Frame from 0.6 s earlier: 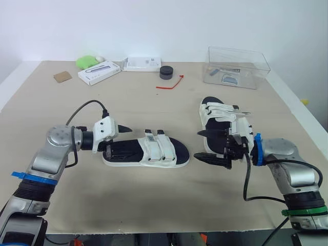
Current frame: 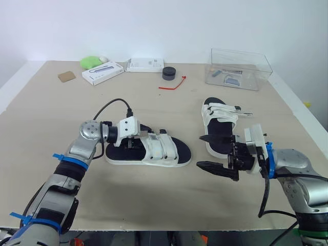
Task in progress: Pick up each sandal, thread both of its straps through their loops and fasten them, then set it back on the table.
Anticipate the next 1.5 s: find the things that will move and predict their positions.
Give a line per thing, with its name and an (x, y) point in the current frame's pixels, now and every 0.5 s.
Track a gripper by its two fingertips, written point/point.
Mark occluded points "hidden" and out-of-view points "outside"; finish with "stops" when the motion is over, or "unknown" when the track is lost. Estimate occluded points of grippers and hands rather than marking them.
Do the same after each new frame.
white and black strap sandal: (149, 150) (139, 142) (99, 112) (101, 117)
left gripper: (152, 129)/(151, 147) (141, 127)/(141, 134) (94, 93)/(96, 98) (96, 97)/(98, 103)
right gripper: (199, 138)/(196, 164) (198, 133)/(193, 158) (194, 120)/(186, 142) (191, 120)/(183, 140)

